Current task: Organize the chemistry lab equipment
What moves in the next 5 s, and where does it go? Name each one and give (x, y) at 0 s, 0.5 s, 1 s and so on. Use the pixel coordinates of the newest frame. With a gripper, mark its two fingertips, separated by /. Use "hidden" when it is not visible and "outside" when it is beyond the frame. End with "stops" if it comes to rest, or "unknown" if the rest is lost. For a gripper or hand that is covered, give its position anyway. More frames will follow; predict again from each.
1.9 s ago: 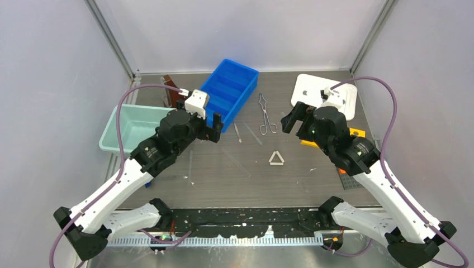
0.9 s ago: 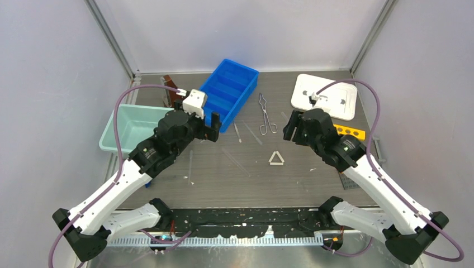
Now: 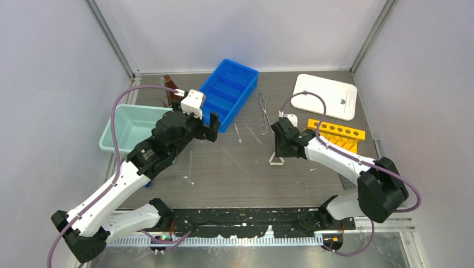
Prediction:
white clay triangle: (276, 158) (276, 158) (275, 158) (275, 157) (269, 155) (266, 155) (264, 156) (253, 144) hidden hidden hidden
robot's left gripper: (196, 113)/(220, 121) (196, 113)/(220, 121) (199, 114)/(222, 123) (217, 131)/(237, 138) (242, 149)/(256, 153) (255, 150)/(265, 153) (261, 156)/(263, 156) (255, 147)/(256, 148) (201, 117)/(203, 117) (143, 121)/(145, 120) (145, 132)/(147, 131)
robot's right gripper: (279, 153)/(287, 153) (276, 155)/(283, 155) (277, 156)/(281, 156) (281, 156)/(284, 156) (271, 151)/(273, 151) (268, 153)/(270, 152) (267, 154)/(269, 154) (264, 154)/(279, 151) stops

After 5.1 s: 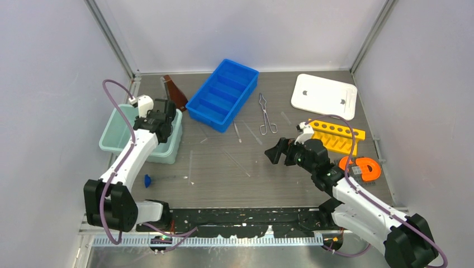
metal crucible tongs: (266, 115) (266, 115) (266, 115) (266, 115) (266, 115) (266, 115) (268, 115) (272, 115) (269, 125) (257, 143) (242, 148)
robot's left gripper: (145, 135)/(147, 134) (134, 134)/(148, 128) (154, 128)/(176, 121) (184, 142)/(202, 142) (182, 144)/(201, 147) (181, 145)/(201, 148) (180, 145)/(200, 149) (179, 146)/(199, 149) (182, 146)/(202, 149) (194, 143)/(211, 143) (206, 138)/(218, 136)
robot's right gripper: (266, 152)/(282, 151) (266, 152)/(283, 151) (272, 147)/(290, 148) (268, 128)/(278, 129) (262, 113)/(271, 114) (262, 112)/(271, 112) (266, 112)/(268, 112) (268, 112)/(271, 112) (276, 114)/(279, 115) (256, 141)/(258, 141) (236, 150)/(239, 150)

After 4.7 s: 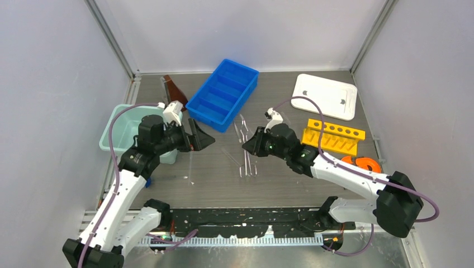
metal crucible tongs: (247, 147) (237, 150) (229, 153) (226, 153) (205, 139) (167, 132) (150, 134) (149, 139) (148, 140) (148, 140) hidden
robot's left gripper: (199, 140)/(214, 139) (215, 137)/(226, 135) (226, 139)/(228, 139) (226, 139)/(227, 139) (207, 126)/(208, 126) (156, 104)/(158, 104) (131, 108)/(132, 108) (138, 128)/(139, 127) (135, 134)/(144, 124) (142, 129)/(161, 115) (183, 135)/(200, 132)
robot's right gripper: (244, 146)/(246, 146) (229, 151)/(231, 150) (225, 152)/(228, 151) (224, 153)/(238, 150) (253, 149)/(274, 146) (264, 150)/(286, 148) (265, 152)/(286, 150) (264, 152)/(286, 150) (265, 152)/(286, 150) (261, 156)/(281, 154) (247, 151)/(257, 150)

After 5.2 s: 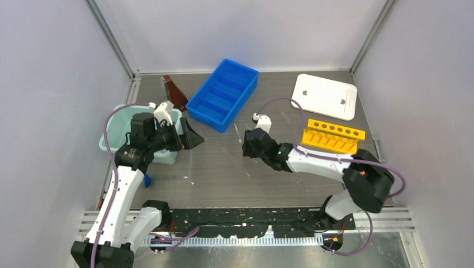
thin metal spatula: (237, 133) (237, 133) (237, 133) (238, 133) (241, 135) (242, 138) (233, 146) (228, 148) (228, 149) (229, 150) hidden
robot's left gripper: (187, 141)/(203, 138) (182, 146)/(200, 146) (181, 147)/(199, 148) (181, 147)/(199, 147) (180, 147)/(199, 147) (186, 148)/(203, 147) (202, 143)/(213, 138) (218, 142)/(226, 138) (228, 143)/(232, 142) (229, 145)/(229, 145) (219, 137)/(220, 137)
robot's right gripper: (244, 146)/(252, 146) (236, 133)/(242, 133) (234, 132)/(240, 131) (238, 132)/(240, 131) (241, 135)/(243, 135) (242, 138)/(244, 138) (233, 146)/(235, 146) (228, 147)/(229, 147) (228, 149)/(230, 149) (228, 152)/(233, 151) (237, 149)/(253, 146)

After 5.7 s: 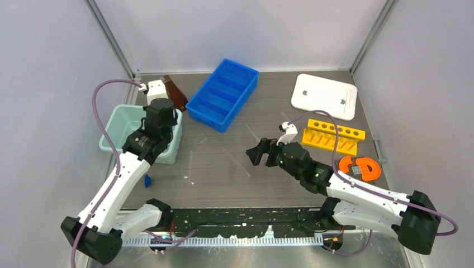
long glass test tube: (236, 162) (236, 162) (236, 162) (236, 162) (236, 162) (236, 162) (236, 162) (235, 164) (233, 162) (231, 152) (230, 145)
robot's left gripper: (163, 112)/(163, 112) (142, 126)/(142, 126) (139, 133)/(145, 129) (141, 131)/(161, 117) (173, 131)/(191, 125) (172, 138)/(191, 134) (172, 140)/(191, 136) (172, 140)/(191, 136) (172, 140)/(191, 136) (180, 142)/(197, 139) (202, 142)/(211, 141)
robot's right gripper: (247, 151)/(265, 149) (249, 152)/(267, 150) (254, 151)/(273, 150) (254, 154)/(273, 153) (252, 161)/(264, 159) (231, 151)/(238, 149) (226, 152)/(233, 150) (224, 155)/(230, 153) (225, 154)/(229, 152) (224, 142)/(228, 141) (226, 126)/(230, 126)

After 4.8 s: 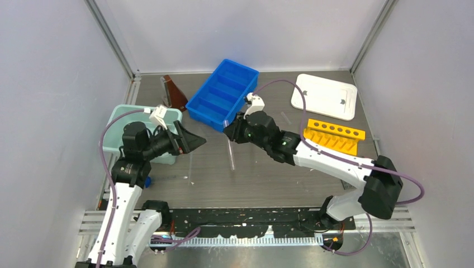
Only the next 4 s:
robot's left gripper: (194, 141)/(205, 139) (220, 148)/(230, 149) (232, 149)/(239, 150) (235, 148)/(238, 149) (233, 149)/(235, 151) (234, 151)/(236, 153) (232, 149)/(237, 154) (222, 133)/(236, 148) (213, 118)/(231, 132)
robot's right gripper: (224, 130)/(229, 130) (228, 124)/(232, 124) (231, 128)/(235, 128) (237, 128)/(241, 128) (241, 132)/(248, 132) (238, 128)/(244, 129) (240, 127)/(244, 128) (264, 117)/(268, 117) (303, 107)/(308, 108)

